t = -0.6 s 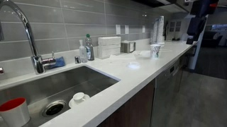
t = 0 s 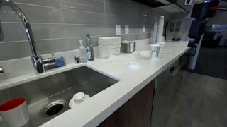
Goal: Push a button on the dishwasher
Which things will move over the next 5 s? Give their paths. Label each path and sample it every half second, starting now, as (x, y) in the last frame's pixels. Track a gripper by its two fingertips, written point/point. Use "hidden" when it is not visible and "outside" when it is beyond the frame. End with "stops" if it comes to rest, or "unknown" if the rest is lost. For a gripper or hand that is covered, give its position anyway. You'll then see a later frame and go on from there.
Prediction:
gripper: (195, 44)/(190, 47) (195, 44)/(190, 47) (197, 44)/(192, 44) (205, 50)/(198, 46) (200, 57)/(194, 52) (200, 65)/(192, 60) (199, 64)/(192, 60) (202, 67)/(194, 61) (198, 70)/(194, 67) (187, 70)/(187, 70) (179, 71)/(179, 70)

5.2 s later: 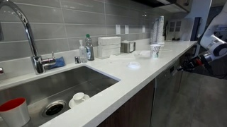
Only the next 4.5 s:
gripper: (177, 71)/(177, 70) (176, 70)/(176, 70) (176, 70)/(175, 70) (175, 70)/(175, 70) (175, 70)/(175, 70) (175, 70)/(175, 70) (186, 69)/(185, 67) (191, 65)/(186, 59) (193, 61)/(186, 57) (200, 51)/(193, 51)

